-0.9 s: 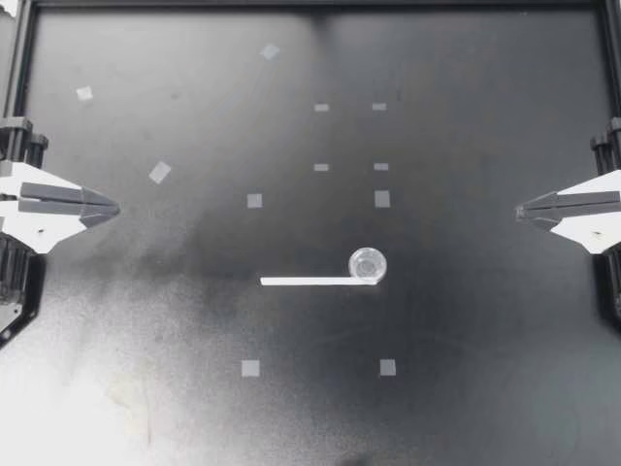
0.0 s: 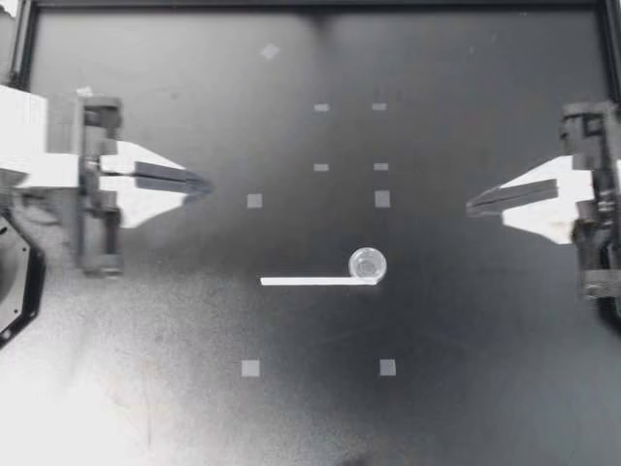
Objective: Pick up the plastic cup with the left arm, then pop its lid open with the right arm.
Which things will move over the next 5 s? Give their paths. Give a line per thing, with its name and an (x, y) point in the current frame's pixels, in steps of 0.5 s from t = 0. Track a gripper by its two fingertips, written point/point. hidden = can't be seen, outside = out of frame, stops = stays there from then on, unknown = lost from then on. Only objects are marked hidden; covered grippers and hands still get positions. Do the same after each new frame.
clear plastic lid: (368, 264) (368, 264) (368, 264) (368, 264) (368, 264) (368, 264) (368, 264) (369, 263) (375, 266) (381, 268) (382, 260)
left gripper: (212, 184)/(212, 189) (249, 207)/(248, 216) (287, 229)/(285, 243) (309, 237)/(310, 260) (320, 235)/(326, 269) (336, 249)/(338, 282) (347, 249)/(350, 282) (358, 247)/(364, 282) (362, 251)/(369, 284) (366, 255)/(374, 285) (367, 246)/(370, 275)
right gripper: (467, 206)/(467, 211) (433, 228)/(433, 233) (399, 251)/(400, 255) (383, 261)/(384, 265) (378, 263)/(379, 267) (376, 258)/(377, 262) (376, 258)/(377, 262) (377, 260)/(378, 264) (379, 261)/(380, 265) (380, 262)/(381, 266) (391, 246)/(393, 250)

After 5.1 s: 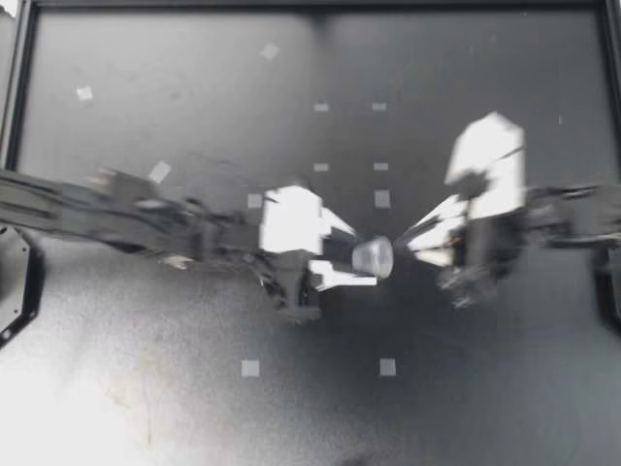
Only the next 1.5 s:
clear plastic cup: (371, 257) (369, 227) (364, 222) (364, 222)
clear plastic lid: (382, 257) (376, 225) (434, 261) (536, 325)
left gripper: (367, 244)/(369, 273) (363, 211)/(364, 244) (360, 204)/(361, 241) (359, 205)/(361, 242)
right gripper: (394, 242)/(396, 247) (394, 226)/(396, 231) (418, 198)/(436, 219) (461, 170)/(498, 205)

